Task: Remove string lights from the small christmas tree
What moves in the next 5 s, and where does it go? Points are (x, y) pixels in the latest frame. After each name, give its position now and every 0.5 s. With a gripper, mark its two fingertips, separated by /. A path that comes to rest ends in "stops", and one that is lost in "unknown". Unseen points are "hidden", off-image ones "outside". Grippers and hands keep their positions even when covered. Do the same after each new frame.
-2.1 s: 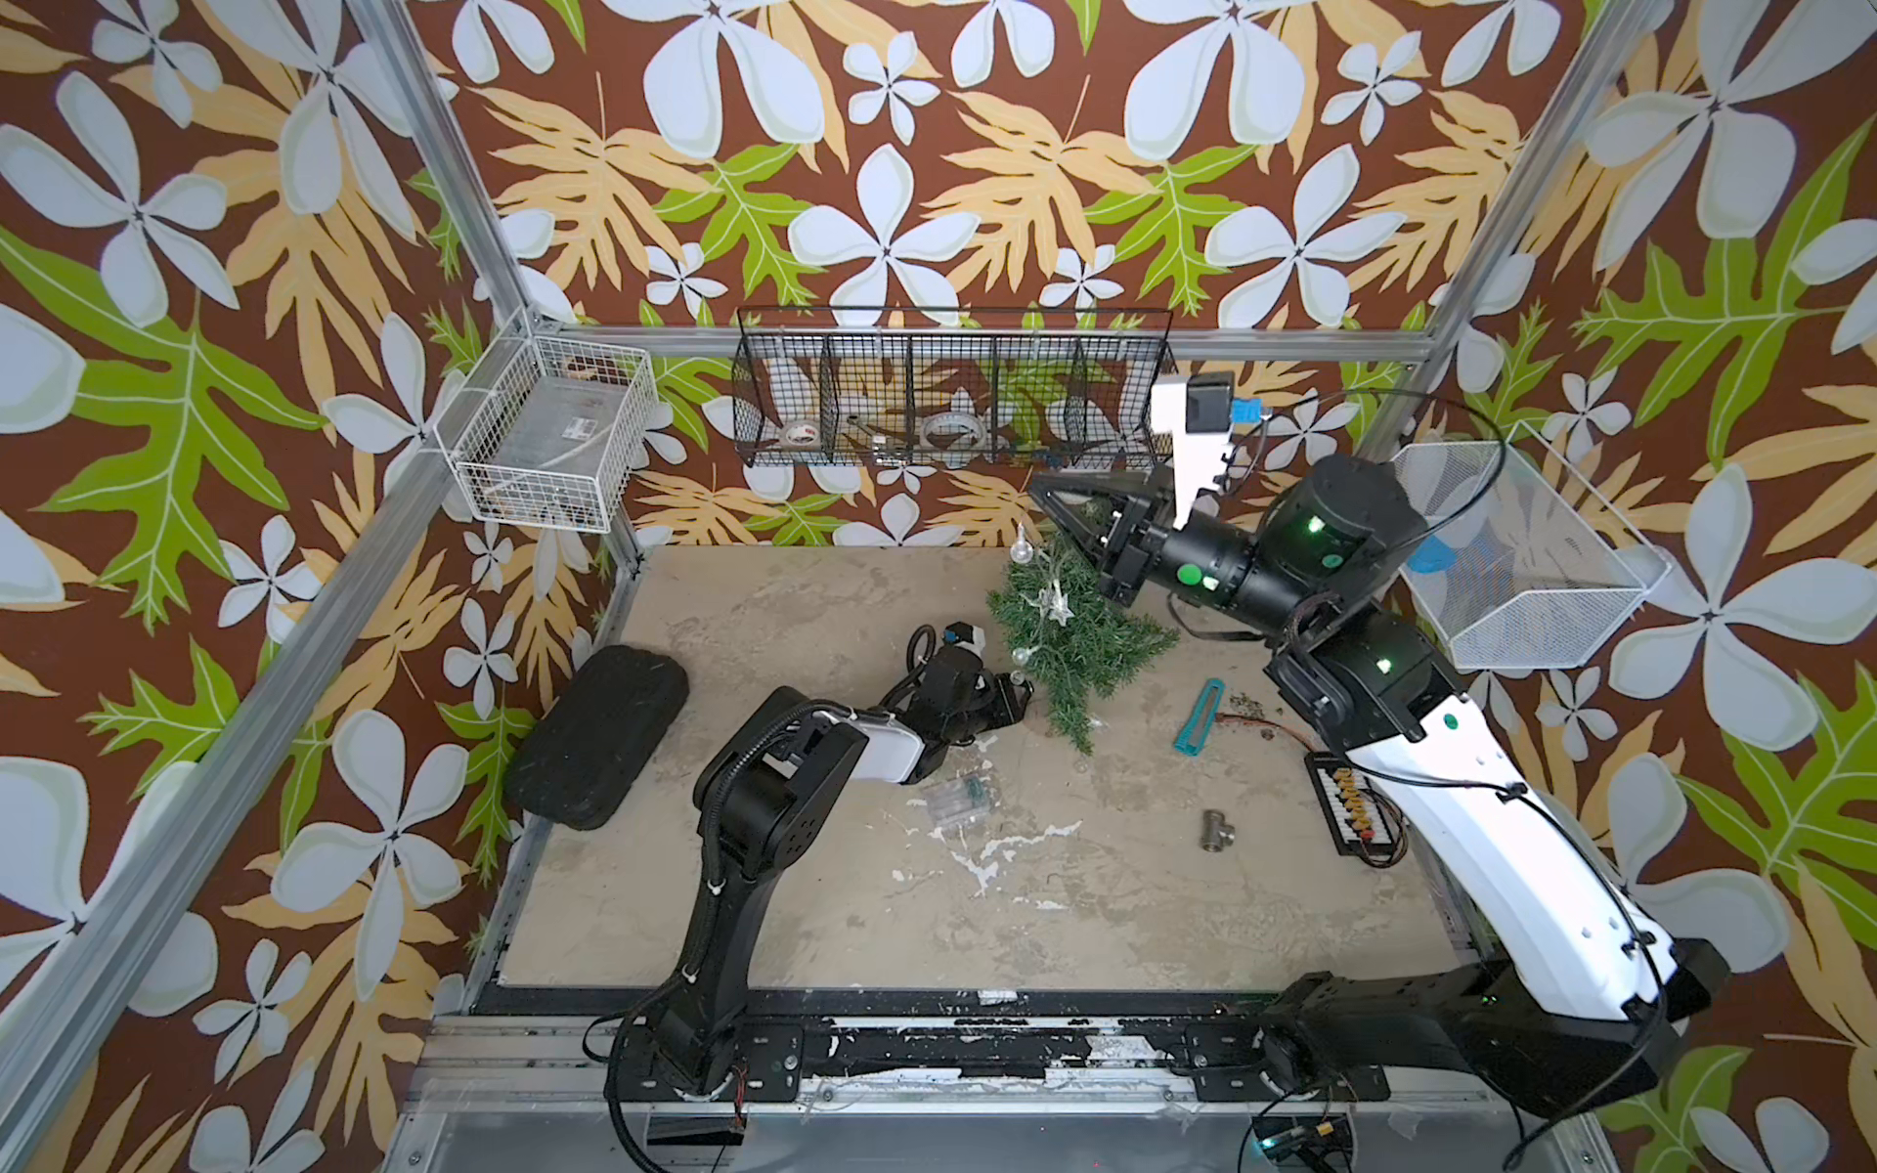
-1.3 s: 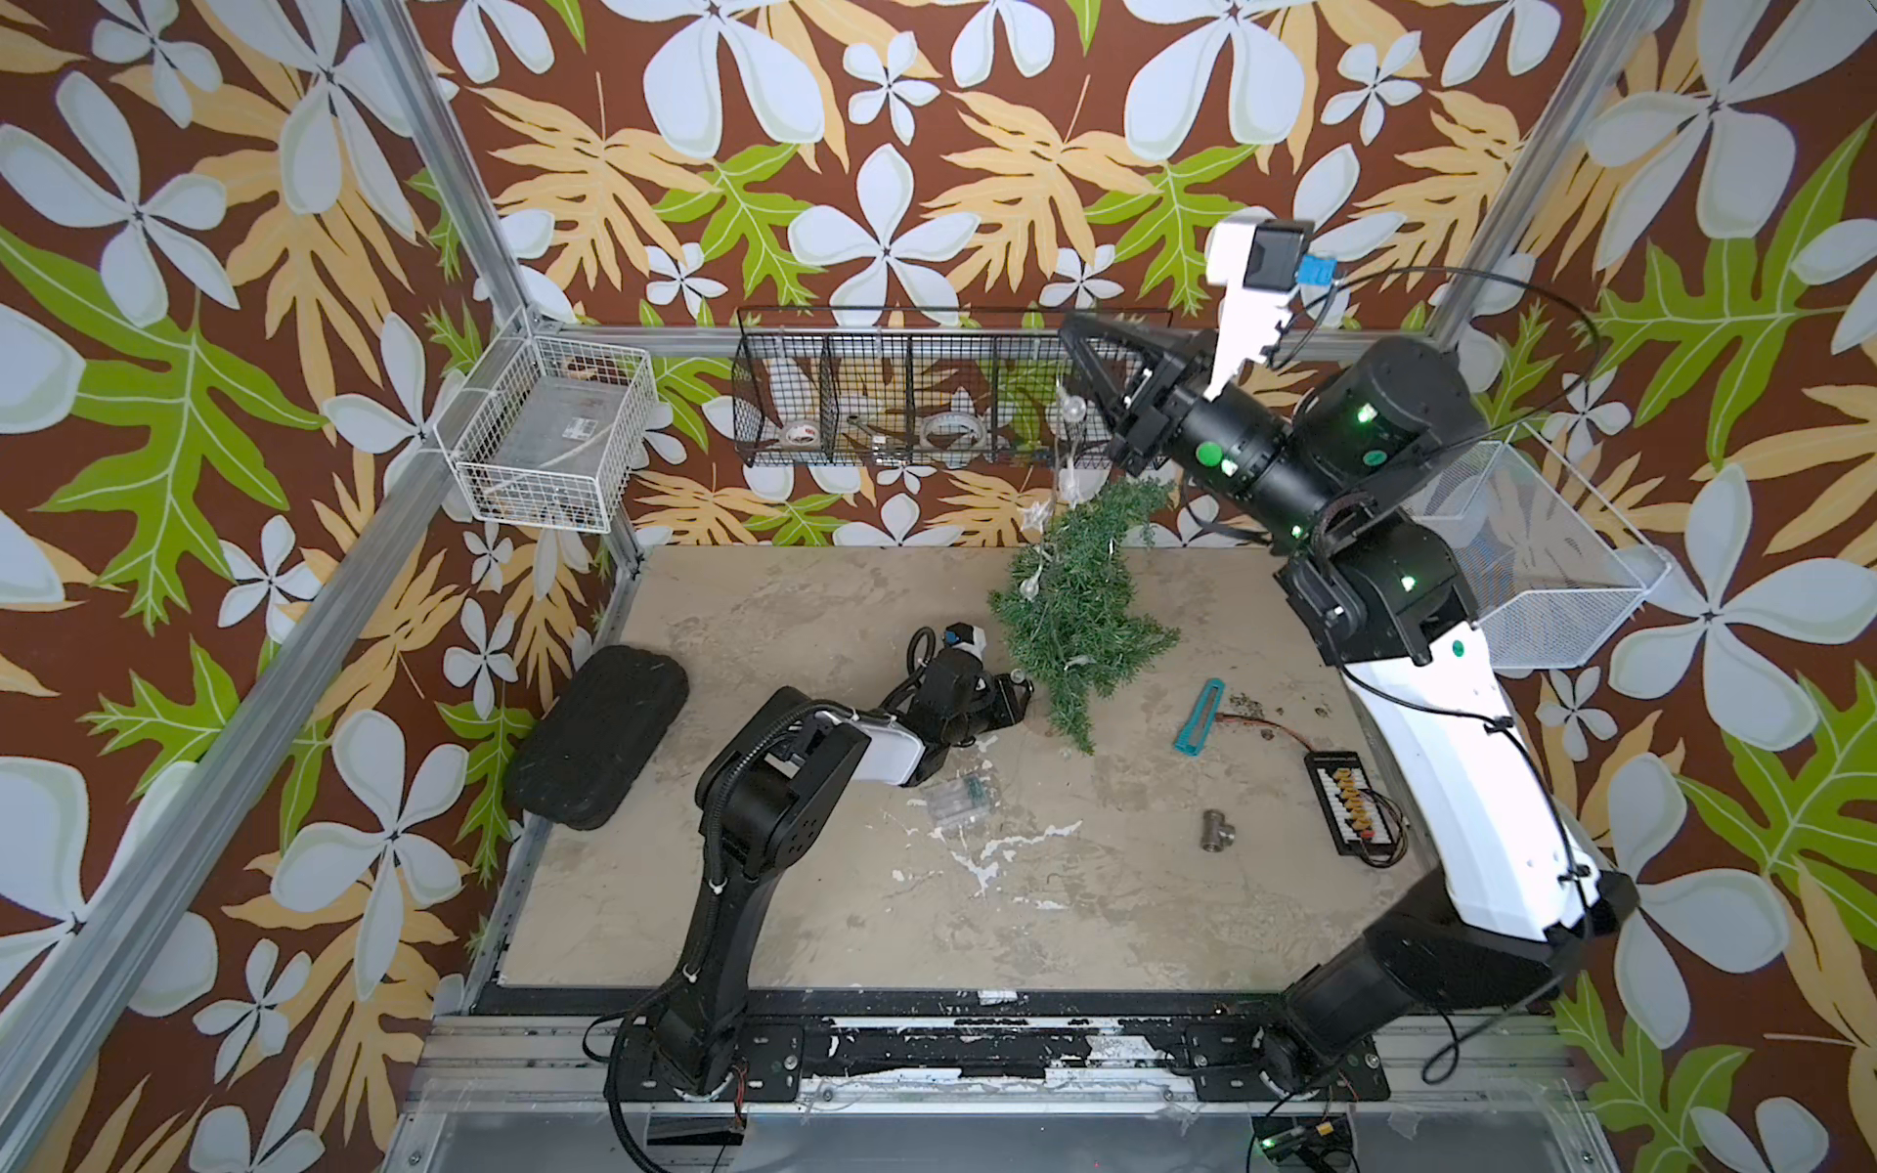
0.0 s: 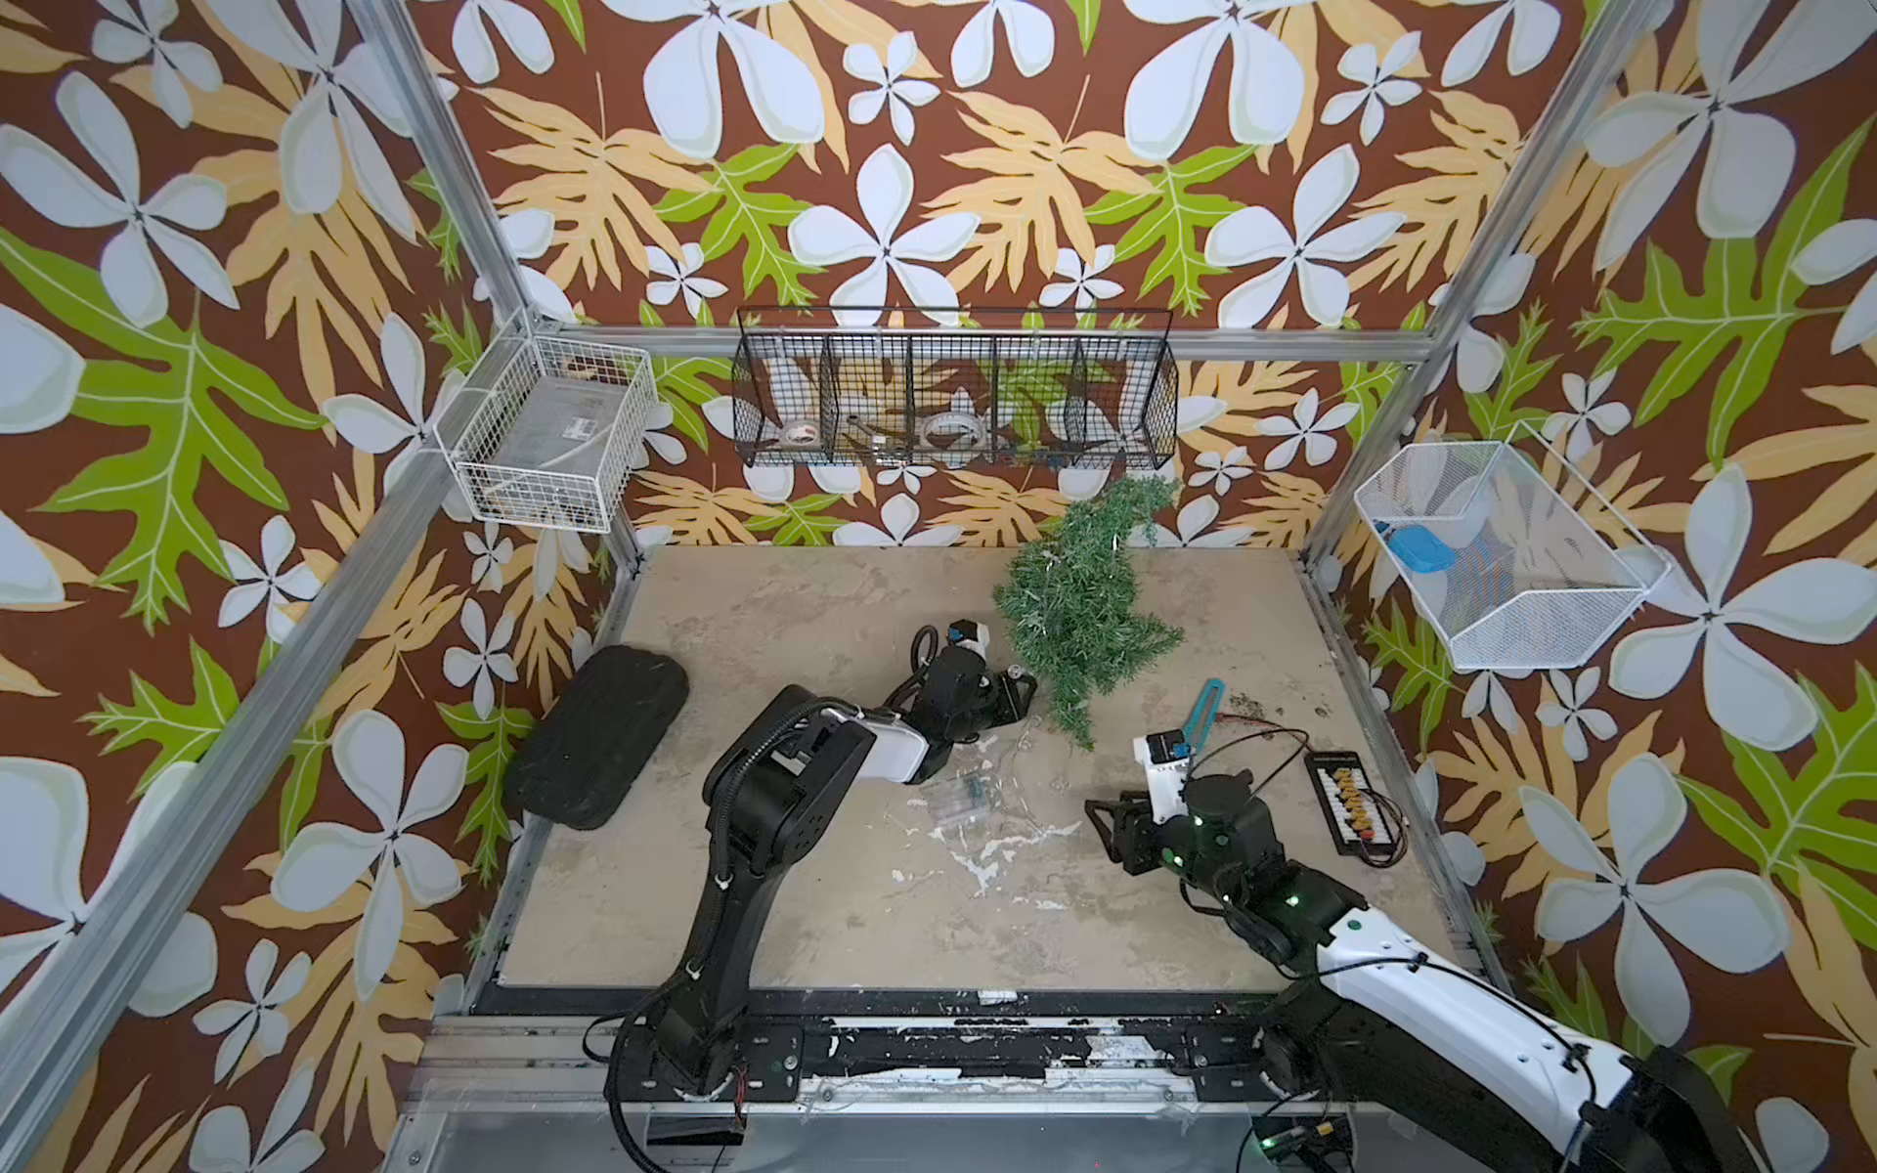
clear string lights: (1029, 748) (1021, 745) (1025, 745) (1022, 745) (1020, 735) (1025, 721) (1016, 698) (1018, 679) (1018, 736) stops
robot's right gripper: (1087, 806)/(1119, 798) (1056, 768)/(1083, 763) (1094, 751)/(1096, 750) (1057, 777)/(1087, 771) (1058, 757)/(1059, 757) (1099, 702)/(1101, 702) (1003, 666)/(1004, 665) (1049, 517)/(1051, 516) (1045, 722)/(1046, 722) (1051, 681)/(1052, 681) (1034, 633)/(1035, 632)

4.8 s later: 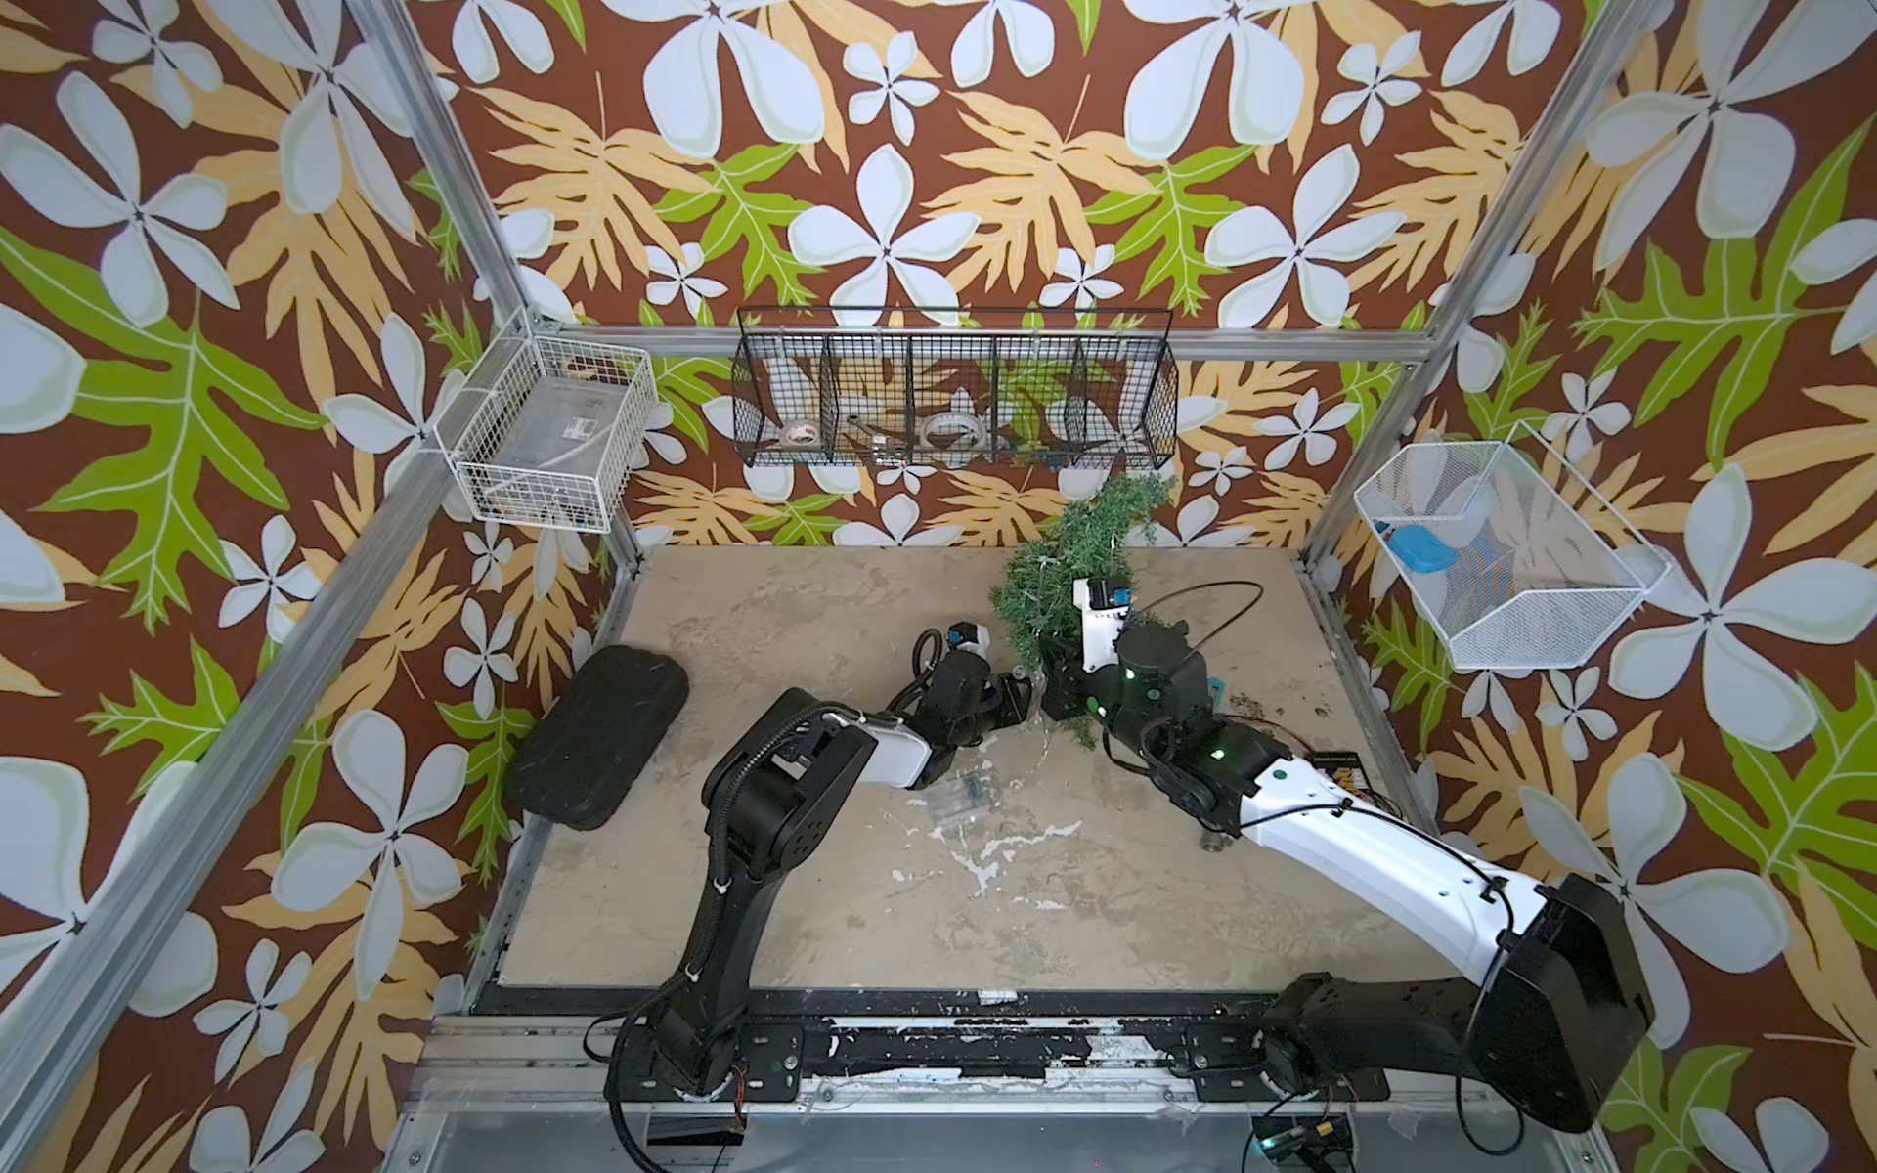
clear string lights: (1018, 724) (1015, 718) (1015, 710) (1015, 703) (1015, 698) (1015, 693) (1015, 671) (1016, 616) (1028, 570) (1055, 539) (1085, 531)
robot's right gripper: (1042, 642)/(1043, 641) (1030, 631)/(1038, 629) (1037, 621)/(1039, 620) (1026, 584)/(1028, 584) (1035, 605)/(1045, 604) (1023, 588)/(1025, 587) (1031, 557)/(1033, 557) (1034, 448)/(1035, 448) (1040, 371)/(1041, 371) (1086, 350)/(1088, 350) (1166, 363)/(1168, 363)

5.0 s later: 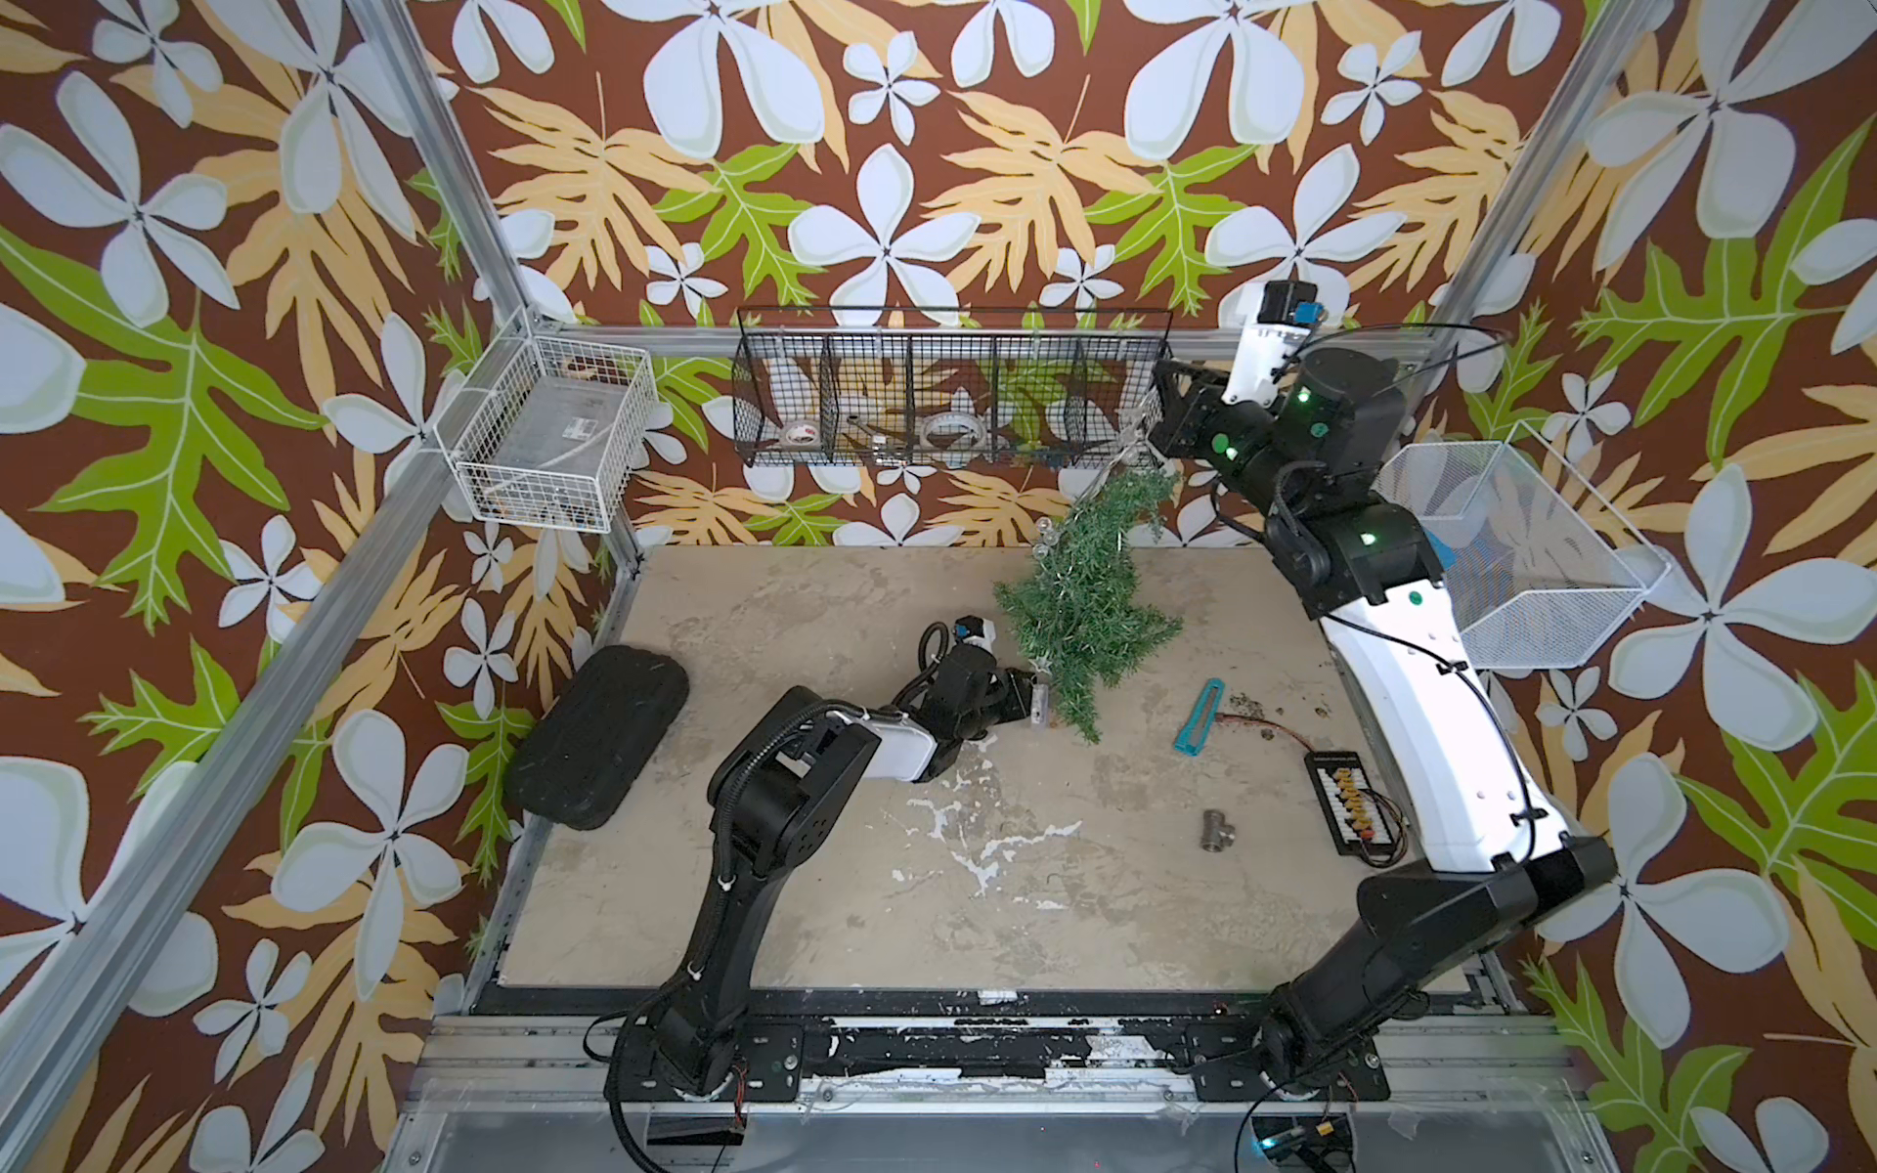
clear string lights: (1085, 531) (1088, 539) (1050, 548) (1062, 551) (1118, 594) (1144, 664) (1140, 686) (1127, 687) (1112, 684) stops
robot's right gripper: (1160, 364)/(1162, 364) (1153, 419)/(1154, 419) (1021, 423)/(1023, 422) (1036, 428)/(1037, 428) (1212, 505)/(1214, 504) (1295, 616)/(1297, 617) (1231, 688)/(1233, 689) (1171, 644)/(1172, 644) (1140, 638)/(1142, 637) stops

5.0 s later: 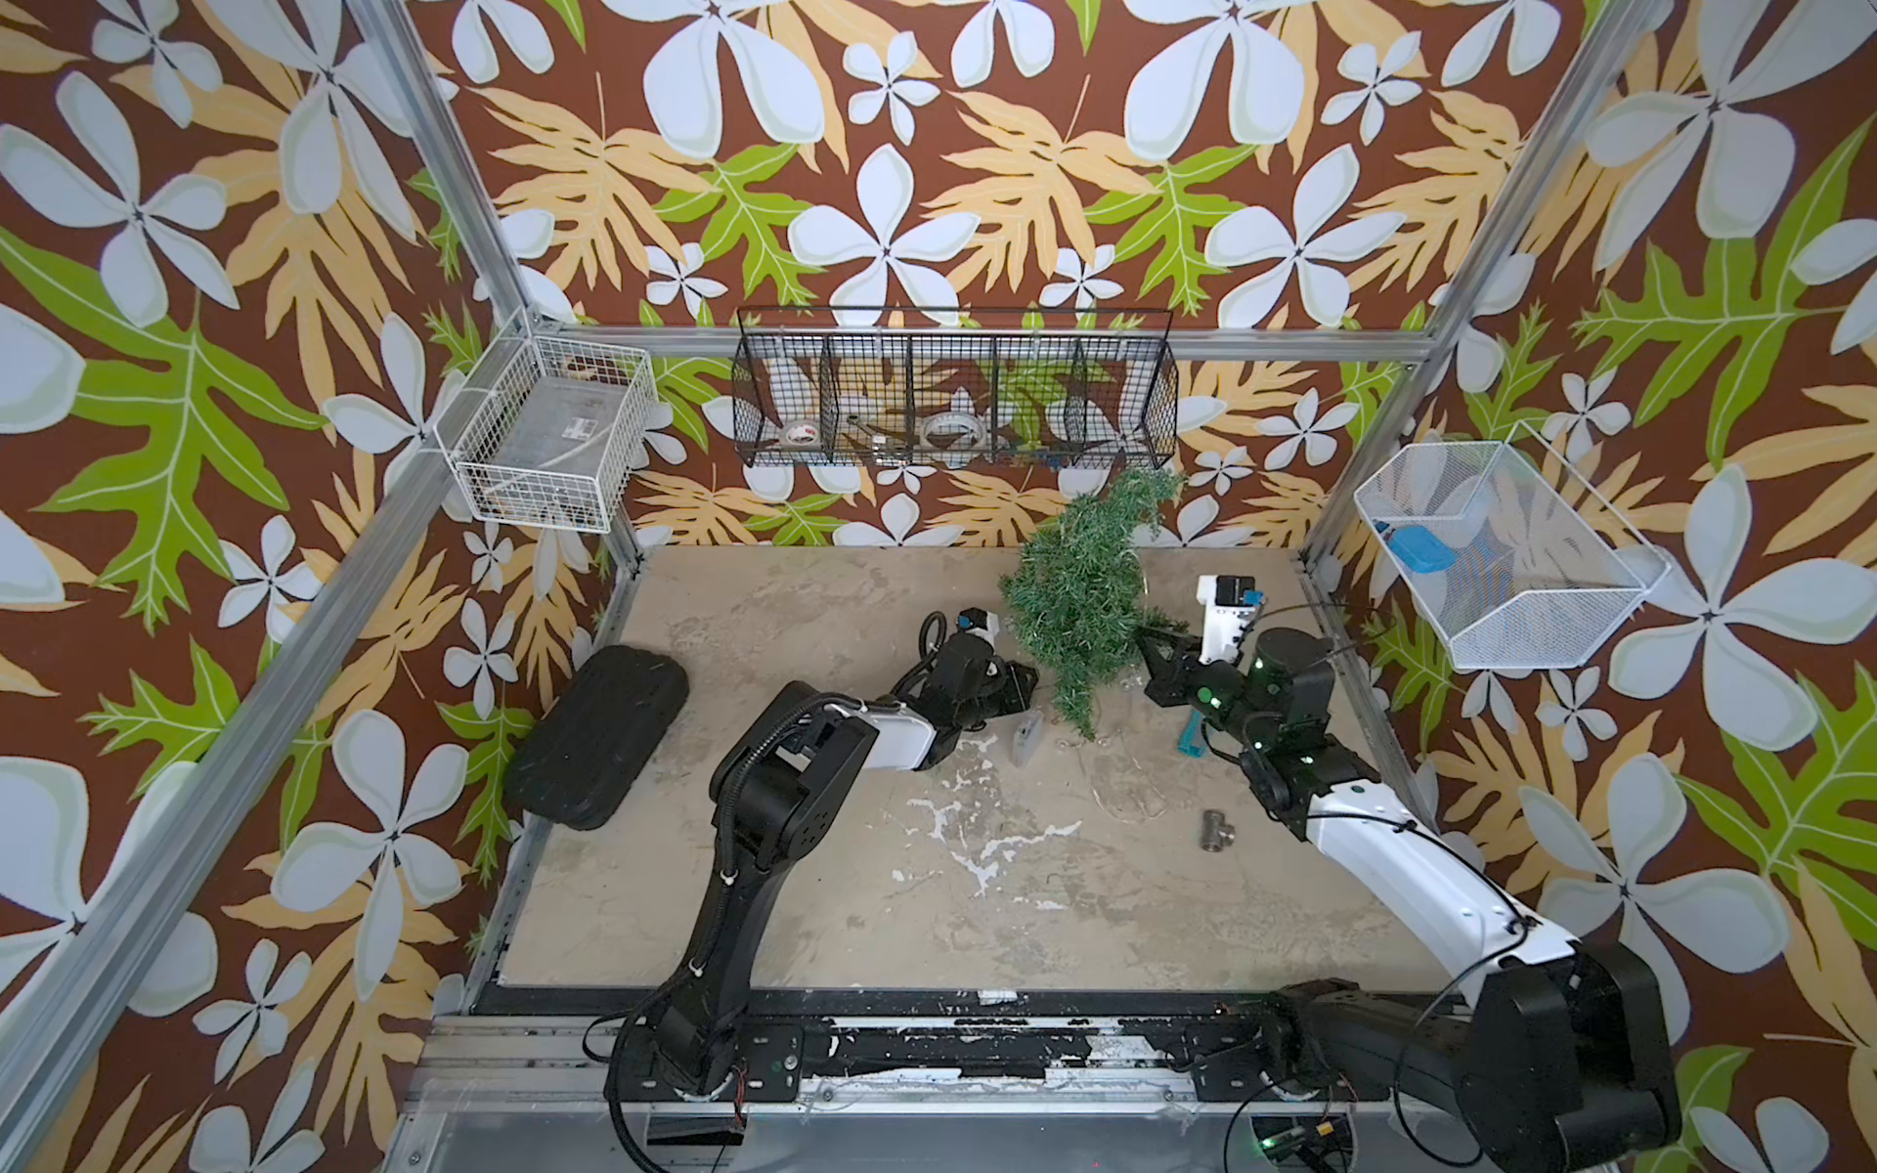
clear string lights: (1109, 680) (1139, 634) (1147, 557) (1094, 493) (1041, 478) (967, 512) (953, 519) (968, 521) (985, 494) (1024, 526) (1051, 575)
robot's left gripper: (1020, 687)/(1031, 685) (1020, 686)/(1030, 684) (1018, 684)/(1028, 682) (1018, 683)/(1028, 681) (1019, 681)/(1028, 679) (1018, 681)/(1028, 679) (1018, 681)/(1028, 679) (1018, 681)/(1028, 679) (1018, 680)/(1028, 679) (1018, 678)/(1027, 676) (962, 705)/(977, 703)
robot's right gripper: (1137, 632)/(1138, 632) (1225, 568)/(1226, 569) (1226, 422)/(1228, 423) (1124, 343)/(1125, 343) (1042, 305)/(1044, 305) (955, 346)/(956, 345) (917, 394)/(919, 394) (941, 441)/(942, 441) (1000, 259)/(1002, 258) (1083, 351)/(1084, 350) (1099, 437)/(1101, 437)

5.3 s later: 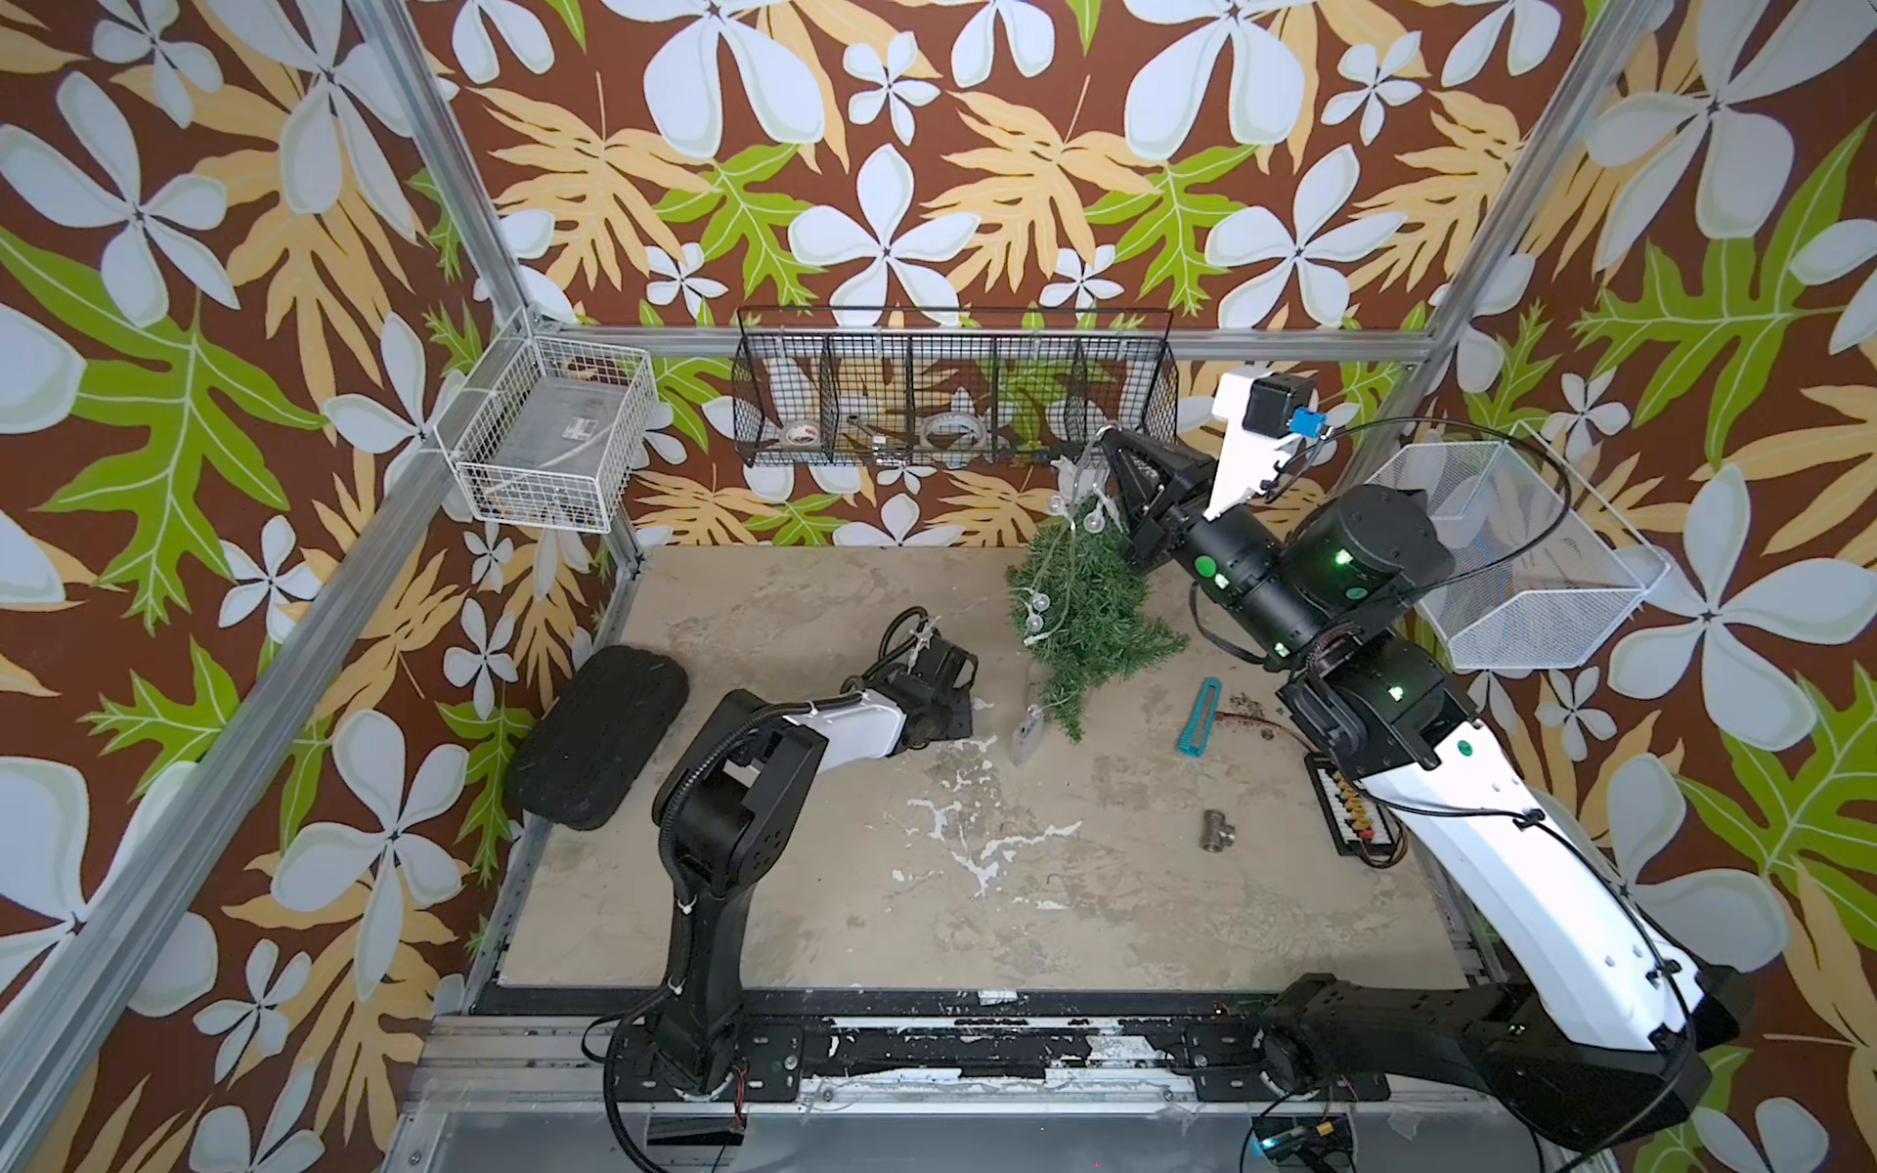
clear string lights: (1053, 575) (1000, 601) (953, 581) (909, 559) (930, 646) (951, 773) (956, 800) (956, 795) (952, 799) (949, 805) (947, 815)
robot's left gripper: (944, 715)/(959, 713) (917, 781)/(934, 780) (962, 832)/(978, 833) (977, 834)/(994, 838) (938, 759)/(949, 759) (848, 737)/(859, 733) (850, 728)/(861, 723) (851, 724)/(862, 720) (851, 716)/(862, 711) (849, 715)/(860, 711) (818, 711)/(829, 705)
robot's right gripper: (1103, 436)/(1104, 436) (1019, 465)/(1020, 464) (935, 401)/(936, 401) (906, 384)/(907, 384) (932, 486)/(933, 485) (934, 694)/(935, 693) (951, 755)/(1003, 730) (1005, 770)/(1058, 750) (927, 732)/(973, 710) (964, 751)/(1014, 724) (900, 781)/(948, 751)

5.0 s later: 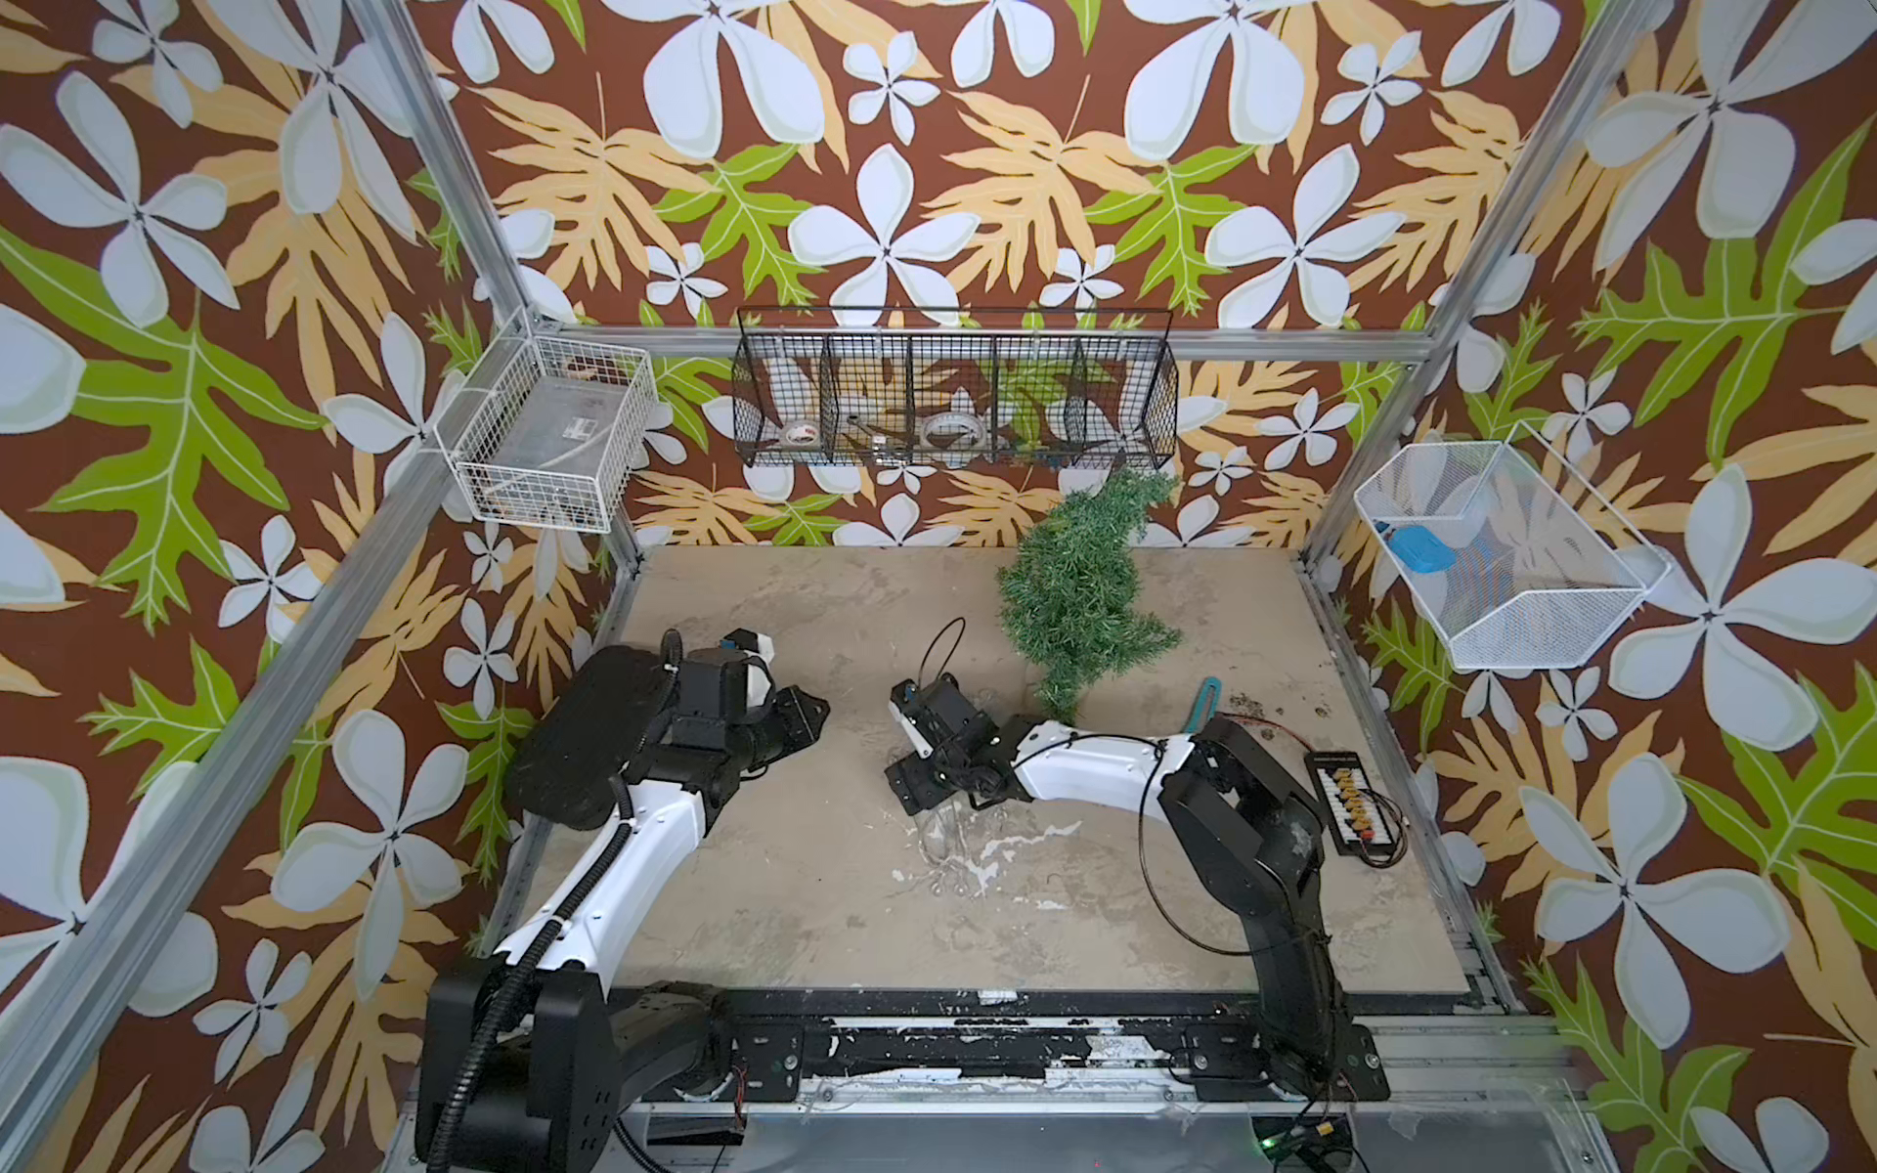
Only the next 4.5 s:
clear string lights: (947, 815) (948, 804) (944, 810) (915, 823) stops
robot's left gripper: (818, 711)/(829, 705) (820, 715)/(831, 709) (821, 712)/(831, 706) (798, 688)/(809, 682) (792, 678)/(806, 668) (836, 662)/(852, 652) (798, 670)/(859, 641) (714, 716)/(790, 703) (688, 738)/(765, 722) (689, 731)/(766, 714)
robot's right gripper: (896, 782)/(944, 752) (943, 727)/(996, 703) (965, 743)/(1016, 717) (871, 780)/(924, 760) (918, 735)/(983, 706) (1244, 715)/(1327, 740) (1249, 711)/(1322, 738) (1213, 719)/(1289, 731) stops

